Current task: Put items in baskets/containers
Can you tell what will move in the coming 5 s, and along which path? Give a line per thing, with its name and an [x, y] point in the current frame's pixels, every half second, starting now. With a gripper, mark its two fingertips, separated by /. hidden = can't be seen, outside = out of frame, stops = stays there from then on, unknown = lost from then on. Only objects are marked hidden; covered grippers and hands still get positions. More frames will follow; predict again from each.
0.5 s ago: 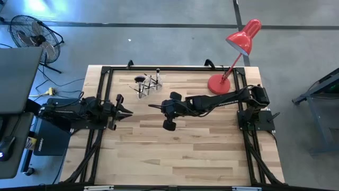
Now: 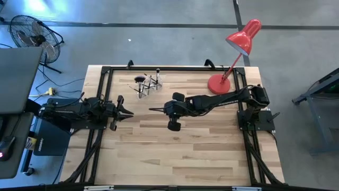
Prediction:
robot's right gripper: [167, 113]/[167, 113] [177, 117]/[177, 116] [200, 118]/[200, 118] [210, 118]/[210, 118] [215, 119]/[215, 119] [214, 117]/[214, 117] stops

